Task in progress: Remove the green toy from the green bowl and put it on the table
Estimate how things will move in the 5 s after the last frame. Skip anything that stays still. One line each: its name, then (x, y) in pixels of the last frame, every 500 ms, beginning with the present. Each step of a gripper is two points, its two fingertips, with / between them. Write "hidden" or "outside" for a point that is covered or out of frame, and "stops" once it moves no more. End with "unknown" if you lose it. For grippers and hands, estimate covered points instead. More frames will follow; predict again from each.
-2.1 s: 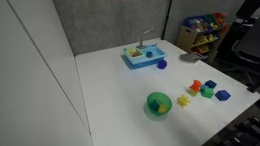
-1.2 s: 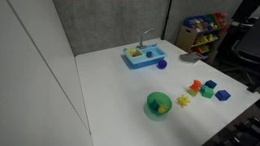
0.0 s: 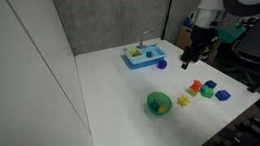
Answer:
gripper: (194, 62)/(185, 69) (184, 73)/(175, 79) (182, 80)/(172, 86) (182, 81)/(172, 87) (177, 87)/(169, 95) (170, 93)/(162, 101) (166, 96)/(158, 104) (165, 99)/(156, 107) (163, 103)/(155, 110) (161, 101)/(153, 109) (161, 100)/(153, 107)

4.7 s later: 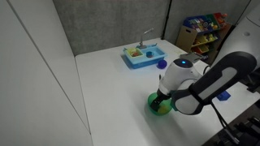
dark green toy: (155, 105) (156, 106) (155, 105) (154, 96) (162, 81) (172, 72) (178, 75) (182, 83) (181, 89) (180, 91) (180, 91)
gripper: (161, 100)/(153, 108) (160, 101)/(154, 107) (158, 102)/(155, 105) (157, 94)/(154, 97) (165, 78)/(162, 80) (175, 69)/(172, 71) (181, 73)/(178, 75) (185, 82)/(182, 84) (184, 87)/(181, 89) (183, 85)/(176, 89) (181, 80)/(172, 87)

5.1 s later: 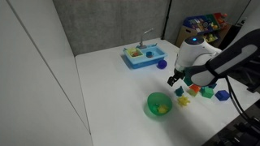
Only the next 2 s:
gripper: (181, 79)/(172, 85) (185, 75)/(174, 81) (189, 72)/(177, 77) (200, 64)/(186, 68) (211, 56)/(196, 60)

